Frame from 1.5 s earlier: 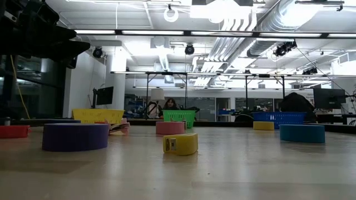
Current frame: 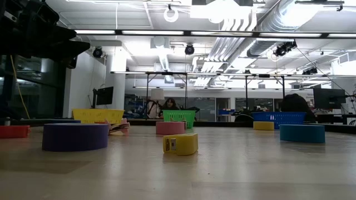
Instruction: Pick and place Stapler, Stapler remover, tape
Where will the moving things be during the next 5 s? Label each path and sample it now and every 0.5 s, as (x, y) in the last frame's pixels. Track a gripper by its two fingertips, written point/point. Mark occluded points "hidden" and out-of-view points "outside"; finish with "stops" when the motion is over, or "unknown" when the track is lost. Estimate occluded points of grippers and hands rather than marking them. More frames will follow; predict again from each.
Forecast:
robot's right gripper: outside outside outside (299, 34)/(302, 34) (273, 56)/(278, 55) (263, 84)/(266, 83) (272, 101)/(275, 99) (277, 114)/(279, 112) (276, 114)/(279, 111) (274, 115)/(279, 110) (267, 101)/(273, 96)

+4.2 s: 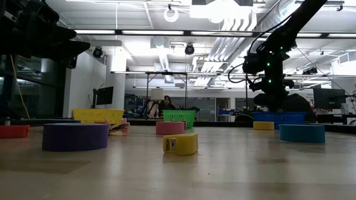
teal tape roll: (302, 133) (302, 133) (302, 133) (302, 133) (302, 133) (302, 133) (302, 133) (302, 133) (272, 114) (235, 90) (200, 67)
robot's left gripper: (89, 48)/(76, 37) (89, 48)/(76, 36) (90, 46)/(79, 34) (94, 50)/(86, 40) (94, 57)/(87, 47) (94, 57)/(87, 47) (94, 57)/(88, 48) (94, 57)/(88, 48) (94, 58)/(88, 48) (95, 58)/(90, 49) (99, 53)/(95, 45)
robot's right gripper: (275, 114)/(279, 110) (272, 113)/(278, 108) (263, 94)/(270, 91) (257, 83)/(258, 84) (275, 76)/(267, 80) (299, 108)/(286, 110) (306, 104)/(291, 108) (317, 115)/(298, 117) (318, 140)/(302, 138) (272, 126)/(270, 125) (200, 54)/(199, 54)

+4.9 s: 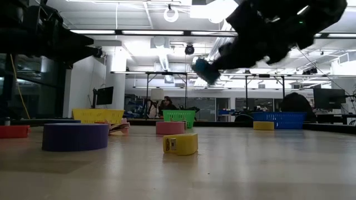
teal tape roll: (206, 71) (176, 50) (155, 42) (139, 42) (126, 42) (125, 39) (120, 39) (119, 44) (116, 54) (108, 69) (99, 84)
robot's left gripper: (97, 53)/(94, 45) (107, 53)/(105, 46) (119, 58)/(117, 53) (123, 52)/(121, 47) (123, 47)/(121, 41) (123, 43)/(120, 36) (123, 41)/(120, 35) (122, 43)/(122, 43) (120, 58)/(121, 57) (100, 71)/(101, 71) (93, 83)/(94, 83)
robot's right gripper: (206, 70)/(205, 70) (185, 39)/(184, 39) (146, 34)/(145, 34) (131, 35)/(130, 36) (128, 39)/(128, 39) (127, 34)/(126, 35) (119, 33)/(118, 34) (118, 36)/(118, 37) (130, 45)/(130, 49) (156, 74)/(158, 75) (164, 84)/(166, 84)

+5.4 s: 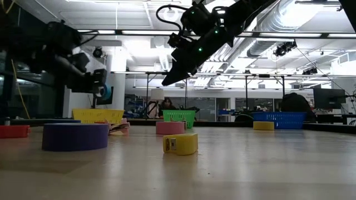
teal tape roll: (103, 92) (109, 105) hidden hidden hidden hidden hidden hidden hidden hidden hidden
robot's left gripper: (97, 91)/(98, 91) (99, 104)/(102, 104) (96, 105)/(104, 107) (100, 98)/(109, 100) (102, 101)/(110, 104) (108, 100)/(115, 101) (113, 99)/(117, 101) (115, 106)/(117, 108) (106, 115)/(105, 118) (104, 118)/(103, 121) (104, 119)/(103, 122)
robot's right gripper: (164, 84)/(166, 84) (165, 85)/(167, 85) (166, 87)/(168, 86) (171, 92)/(173, 91) (182, 101)/(182, 100) (188, 104)/(188, 102) (213, 94)/(215, 93) (232, 92)/(232, 92) stops

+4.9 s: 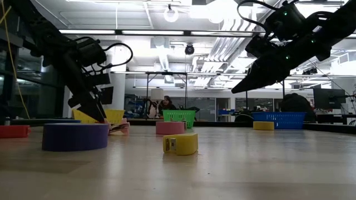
red staple remover: (101, 126) (101, 126) (101, 126) hidden hidden hidden (138, 102) (147, 102) (163, 102) (175, 102) hidden
robot's left gripper: (104, 119)/(103, 122) (104, 119)/(102, 122) (104, 119)/(102, 122) (102, 122)/(101, 125) (102, 123)/(101, 125) (103, 129)/(102, 131) (121, 118)/(122, 118) (154, 97)/(155, 98) (175, 100)/(177, 100) (170, 104)/(175, 106) (171, 104)/(177, 106)

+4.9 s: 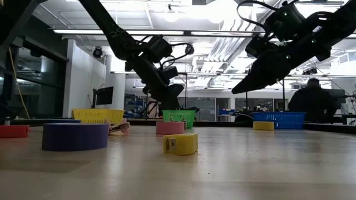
pink stapler: (116, 127) (116, 127) (116, 127) (116, 127) (117, 127) (118, 127) (119, 127) (120, 127) (118, 127) (152, 114) (175, 85)
pink tape roll: (170, 128) (170, 128) (170, 128) (170, 128) (170, 128) (170, 128) (170, 128) (170, 128) (170, 128) (179, 128) (181, 128)
robot's left gripper: (171, 106)/(178, 108) (152, 105)/(154, 105) (125, 112)/(118, 111) (110, 123)/(96, 123) (116, 128)/(100, 128) (122, 131)/(104, 131) (124, 131)/(105, 133) (123, 131)/(104, 134) (119, 131)/(109, 133) (153, 116)/(150, 119) (176, 88)/(176, 91)
robot's right gripper: (233, 92)/(232, 93) (235, 95)/(234, 95) (235, 94)/(234, 95) (236, 94)/(234, 95) (236, 94)/(234, 95) (236, 94)/(234, 95) (236, 94)/(234, 95) (236, 94)/(234, 95) (236, 94)/(234, 95) (234, 89)/(232, 90) (225, 74)/(222, 71)

